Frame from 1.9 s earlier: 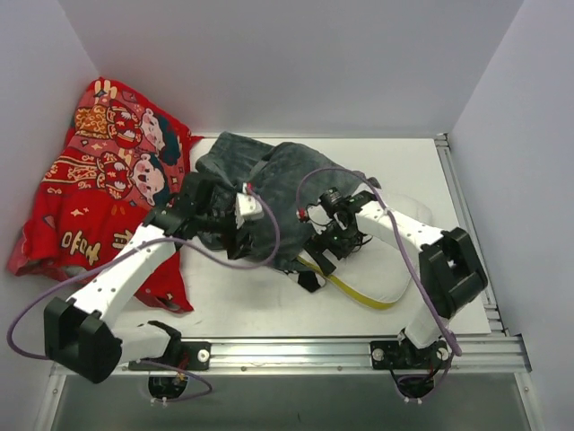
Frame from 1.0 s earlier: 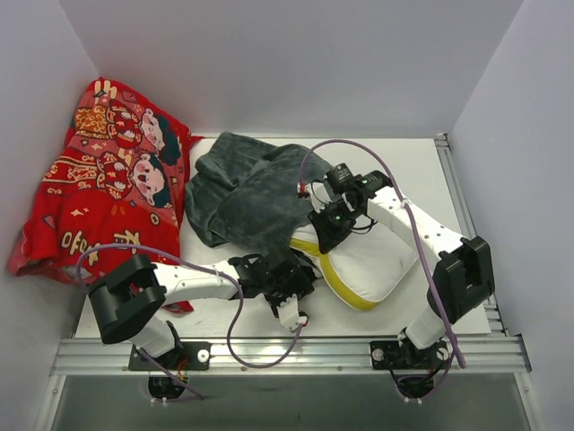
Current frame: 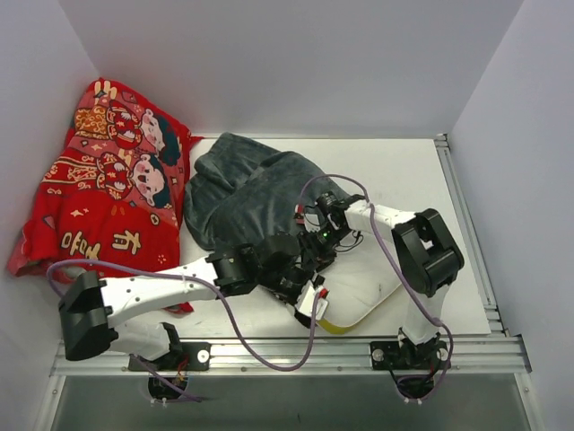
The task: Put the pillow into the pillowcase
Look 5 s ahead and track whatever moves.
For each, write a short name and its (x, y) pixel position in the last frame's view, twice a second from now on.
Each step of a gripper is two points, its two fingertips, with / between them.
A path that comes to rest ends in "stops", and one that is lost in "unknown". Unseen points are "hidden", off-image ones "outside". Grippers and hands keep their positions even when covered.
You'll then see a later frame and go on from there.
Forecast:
white pillow with yellow edge: (344, 268) (348, 269) (345, 271) (335, 278) (328, 284) (327, 284) (326, 284) (326, 277) (327, 271) (324, 262) (322, 258)
dark grey plush pillowcase: (257, 203) (262, 208) (261, 211) (257, 221) (257, 229) (259, 230) (260, 230) (262, 226) (264, 223) stops
robot's left gripper: (325, 289)/(320, 301) (310, 223)/(317, 241) (307, 241)/(307, 241) (340, 270)/(340, 270) (341, 193)/(348, 209) (335, 213)/(344, 224) (373, 228)/(373, 228) (362, 200)/(370, 211) (296, 225)/(306, 239) (336, 254)/(336, 254) (327, 231)/(331, 240)
robot's right gripper: (302, 276)/(309, 275) (353, 227)/(374, 228) (385, 253)/(399, 258) (370, 251)/(372, 252) (363, 252)/(375, 259) (370, 253)/(388, 268) (367, 253)/(369, 255) (373, 231)/(384, 242) (363, 251)/(385, 255) (361, 260)/(362, 262) (357, 233)/(370, 247)

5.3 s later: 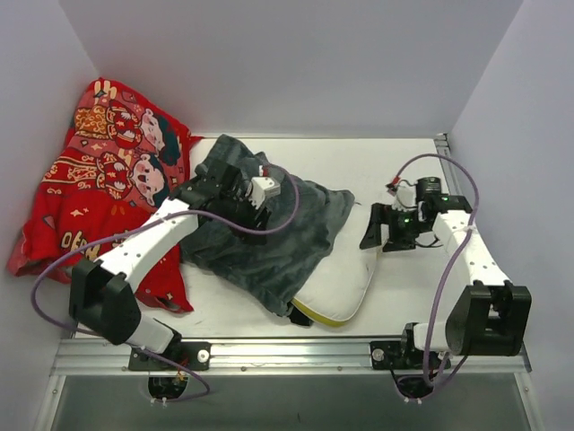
white pillow with yellow edge: (321, 257) (324, 250) (326, 242) (327, 235) (322, 228) (317, 221) (312, 217) (311, 226) (322, 241) (341, 259) (335, 251)
dark grey plush pillowcase: (265, 225) (263, 222) (262, 218) (260, 214) (255, 207) (250, 199) (246, 195) (256, 207) (291, 217) (335, 214) (342, 206)
robot's left gripper: (258, 231)/(267, 243) (288, 275)/(288, 275) (281, 202)/(292, 216) (245, 190)/(259, 209) (270, 283)/(261, 315) (303, 268)/(288, 292) (332, 275)/(332, 275) (321, 250)/(320, 268) (238, 232)/(248, 236) (300, 190)/(310, 197) (261, 187)/(272, 204)
robot's right gripper: (360, 247)/(382, 250) (345, 272)/(348, 272) (342, 242)/(367, 236) (330, 294)/(341, 263) (315, 232)/(318, 230) (308, 240)/(310, 238) (301, 232)/(303, 230) (297, 264)/(299, 264) (315, 265)/(318, 265) (308, 270)/(311, 270) (337, 245)/(357, 234)

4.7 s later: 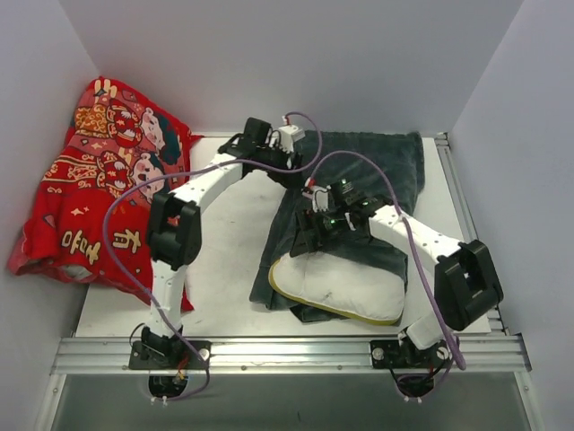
white pillow with yellow edge: (344, 261) (329, 245) (314, 229) (309, 224) (309, 224) (313, 221) (317, 218) (320, 215) (321, 212) (323, 208) (315, 218)
dark grey plush pillowcase: (345, 213) (339, 202) (333, 192) (333, 188) (334, 187) (340, 192) (346, 198) (350, 202) (351, 203) (353, 203) (336, 205)
robot's left gripper: (293, 178)/(305, 187) (266, 230)/(272, 251) (259, 242)/(269, 256) (263, 253)/(279, 252) (263, 261)/(279, 254) (269, 257)/(281, 250) (298, 217)/(298, 217) (260, 234)/(270, 225) (239, 253)/(252, 244) (274, 237)/(275, 237) (229, 230)/(229, 230)
robot's right gripper: (292, 255)/(309, 251) (338, 272)/(355, 259) (295, 197)/(313, 197) (315, 239)/(328, 232) (321, 238)/(330, 233) (320, 237)/(323, 236) (286, 247)/(287, 247) (288, 249)/(313, 235) (288, 245)/(300, 236) (308, 221)/(311, 220) (303, 238)/(306, 236)

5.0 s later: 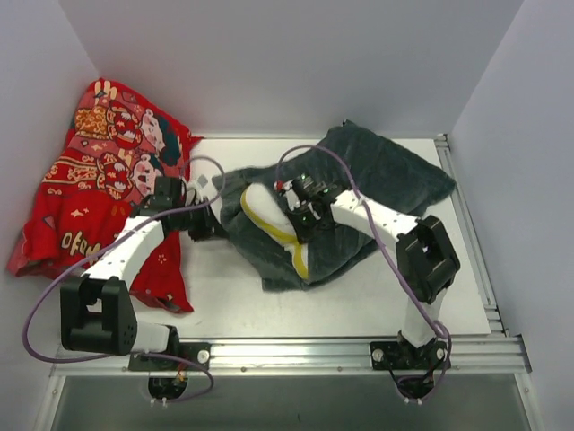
white pillow with yellow edge: (314, 219) (312, 226) (312, 226) (313, 226) (316, 224) (318, 223) (317, 220) (311, 206) (305, 196) stops
dark grey plush pillowcase: (335, 206) (334, 215) (335, 215) (335, 215) (335, 214) (334, 214) (329, 214) (320, 208) (318, 201) stops
robot's left gripper: (229, 235)/(229, 235) (219, 240)/(232, 232) (224, 233)/(238, 225) (218, 225)/(218, 225) (215, 237)/(215, 237) (217, 239)/(217, 239) (211, 240)/(211, 240) (209, 206)/(213, 205) (238, 194)/(244, 192) (260, 207)/(269, 203) (247, 204)/(257, 201)
robot's right gripper: (301, 241)/(304, 239) (277, 223)/(304, 203) (261, 238)/(284, 218) (286, 217)/(300, 205) (278, 221)/(298, 203) (254, 240)/(274, 216) (276, 219)/(279, 217) (263, 187)/(264, 189) (256, 173)/(257, 176) stops

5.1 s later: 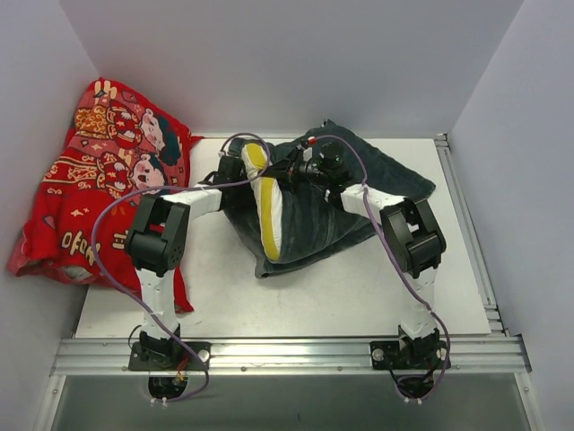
white pillow with yellow edge: (302, 199) (307, 205) (306, 214) (307, 218) (307, 218) (307, 219) (304, 223) (306, 222) (316, 217) (323, 230) (338, 238)
dark grey plush pillowcase: (321, 199) (320, 202) (315, 204) (318, 205) (318, 205) (320, 204) (319, 205) (320, 206) (326, 207) (329, 213) (335, 219)
robot's left gripper: (249, 202)/(255, 201) (240, 218)/(240, 218) (231, 229)/(231, 229) (239, 229)/(245, 229) (237, 218)/(247, 220) (235, 209)/(235, 209) (234, 195)/(234, 195) (247, 189)/(247, 189) (245, 217)/(245, 217) (261, 221)/(261, 221) (256, 190)/(267, 204)
robot's right gripper: (258, 174)/(258, 178) (263, 183)/(264, 186) (265, 208)/(266, 211) (260, 213)/(261, 216) (259, 212)/(260, 215) (266, 217)/(268, 220) (259, 230)/(262, 230) (257, 237)/(259, 236) (266, 213)/(269, 214) (259, 235)/(262, 235) (305, 231)/(321, 229)

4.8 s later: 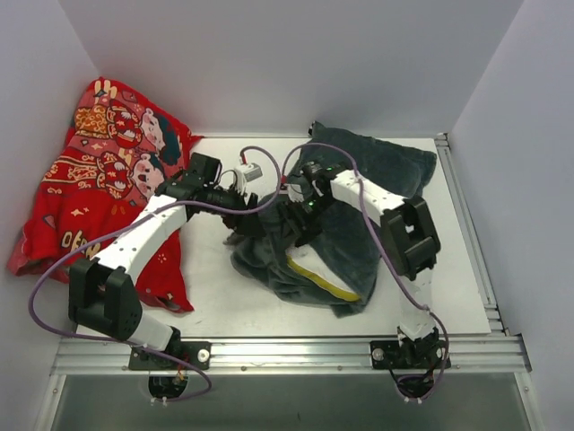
white pillow with yellow edge: (337, 238) (339, 238) (329, 223) (317, 252) (315, 249) (316, 245) (316, 246) (316, 240) (310, 240) stops
dark grey plush pillowcase: (338, 218) (330, 220) (317, 216) (306, 234) (331, 237) (344, 235) (346, 234) stops
robot's left gripper: (257, 225)/(266, 234) (263, 205)/(273, 215) (263, 248)/(266, 254) (259, 235)/(265, 240) (291, 163)/(302, 170) (199, 155)/(224, 158) (160, 197)/(187, 189) (174, 225)/(198, 217) (228, 253)/(238, 248) (245, 251)/(248, 248) (254, 256)/(266, 249)
robot's right gripper: (282, 249)/(296, 247) (359, 228)/(380, 232) (344, 219)/(349, 220) (342, 253)/(344, 253) (318, 260)/(327, 260) (272, 251)/(298, 231) (263, 290)/(284, 261) (274, 273)/(277, 271) (260, 254)/(263, 255) (259, 250)/(262, 251) (261, 246)/(263, 247)

